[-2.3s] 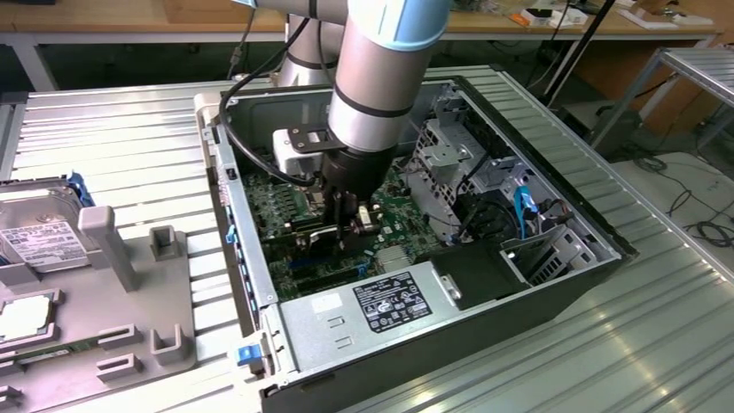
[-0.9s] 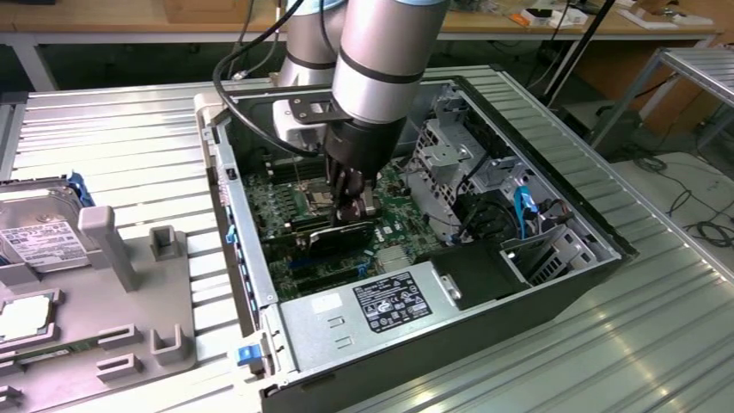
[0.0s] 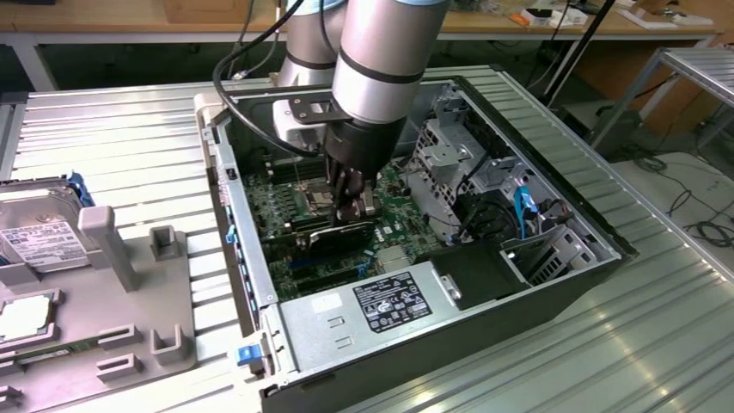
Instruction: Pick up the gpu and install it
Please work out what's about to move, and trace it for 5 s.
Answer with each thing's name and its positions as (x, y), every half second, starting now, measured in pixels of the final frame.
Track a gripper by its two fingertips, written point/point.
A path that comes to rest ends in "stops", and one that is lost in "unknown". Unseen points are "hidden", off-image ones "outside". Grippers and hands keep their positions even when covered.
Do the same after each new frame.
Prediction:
gripper: (337, 221)/(337, 221) (335, 221)/(335, 222) (326, 223)/(326, 224) (325, 227)/(326, 228) (325, 228)/(325, 229) stops

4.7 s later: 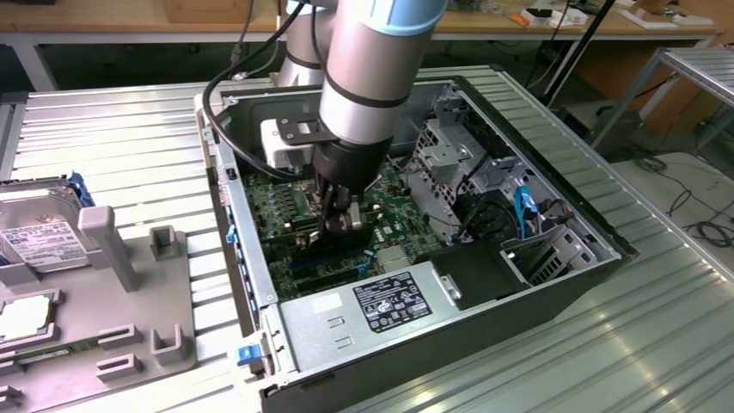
gripper: (327, 233)/(327, 233) (327, 233)/(327, 233) (327, 230)/(327, 230) (328, 227)/(328, 227) (321, 226)/(321, 227) (315, 223)/(315, 223) (300, 213)/(301, 213) (279, 217)/(280, 217) (260, 223)/(260, 224) (261, 227)/(261, 228) (261, 231)/(261, 232)

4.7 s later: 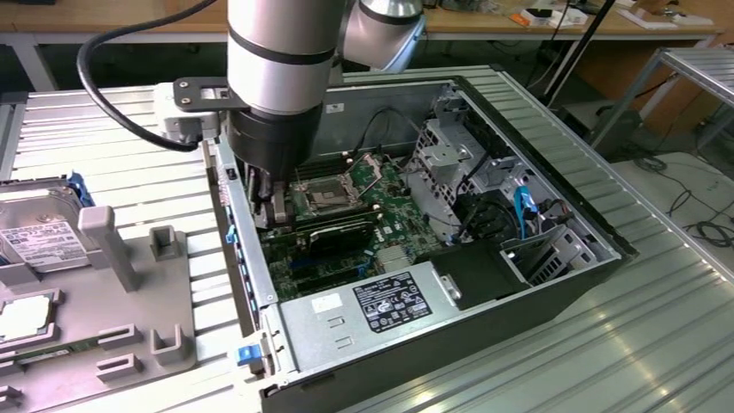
gripper: (261, 229)/(261, 230) (261, 232)/(261, 232) (261, 233)/(261, 233) (261, 235)/(261, 235) (261, 230)/(261, 231) (259, 223)/(259, 223) (259, 218)/(259, 218) (267, 217)/(268, 217) stops

